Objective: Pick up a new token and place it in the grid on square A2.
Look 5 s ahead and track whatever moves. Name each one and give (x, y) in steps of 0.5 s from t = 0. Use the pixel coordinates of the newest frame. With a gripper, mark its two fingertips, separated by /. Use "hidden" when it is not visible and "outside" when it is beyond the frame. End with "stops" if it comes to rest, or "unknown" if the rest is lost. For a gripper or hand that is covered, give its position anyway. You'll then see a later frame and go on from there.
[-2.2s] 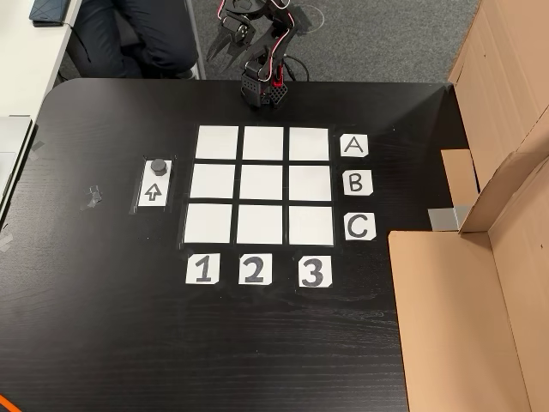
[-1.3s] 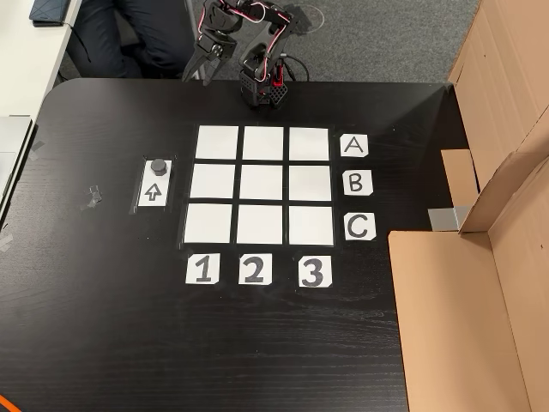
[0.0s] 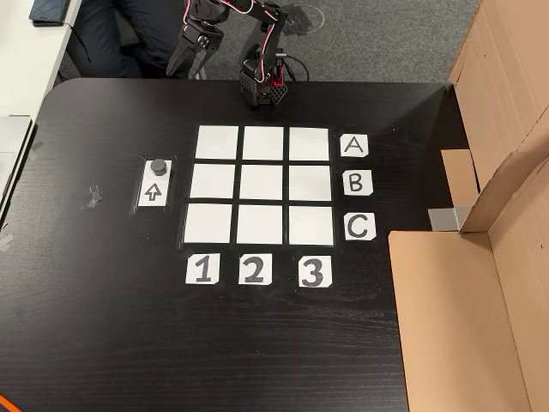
gripper: (189, 81)/(178, 81) (180, 89)/(169, 90) (175, 98)/(165, 102) (173, 106)/(164, 111) (167, 110)/(157, 117) (160, 117)/(151, 125) (159, 127)/(151, 136) (155, 137)/(148, 147) (160, 150)/(155, 160) (163, 157)/(159, 167) (164, 161)/(160, 171)

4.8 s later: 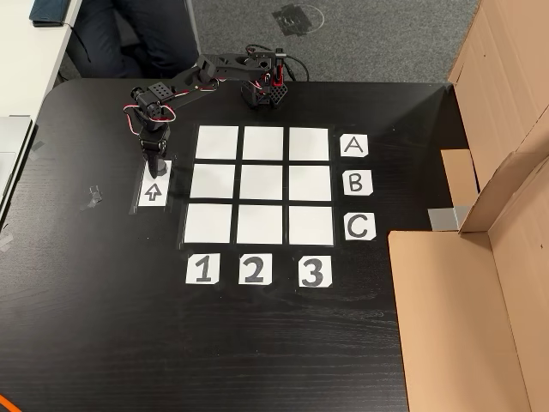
dark grey token: (159, 167) (159, 167) (159, 167) (159, 167) (159, 167) (159, 165) (160, 161) (154, 150) (178, 131) (213, 116) (239, 116)
gripper: (163, 160)/(159, 170) (164, 162)/(160, 172) (163, 161)/(159, 171) (163, 160)/(159, 171) (163, 161)/(159, 170) (162, 160)/(161, 162) (161, 160)/(161, 160) (154, 151)/(154, 151) (177, 130)/(177, 130) (213, 116)/(213, 116) (239, 114)/(239, 114)

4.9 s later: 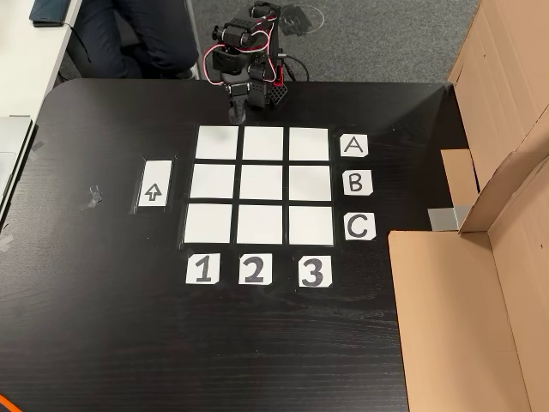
dark grey token: (237, 115) (249, 120) (256, 123) (259, 126) (261, 131) (264, 135) (265, 137) (265, 139) (265, 140) stops
gripper: (235, 114)/(235, 114) (248, 119)/(248, 119) (252, 123)/(252, 123) (253, 126)/(253, 126) (256, 130)/(256, 130) (259, 135)/(259, 135) (259, 138)/(259, 138) (260, 139)/(260, 139) (259, 139)/(261, 141) stops

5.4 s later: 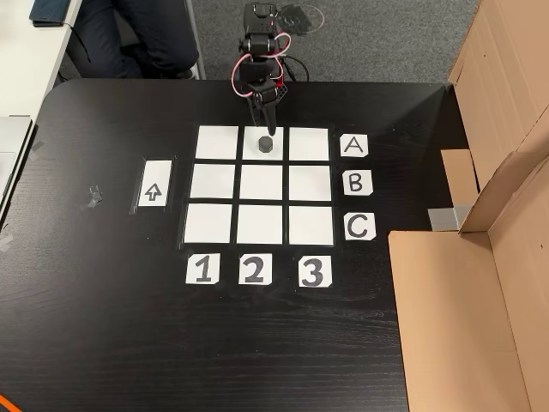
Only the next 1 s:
gripper: (258, 128)/(264, 133) (257, 109)/(261, 111) (246, 88)/(247, 87)

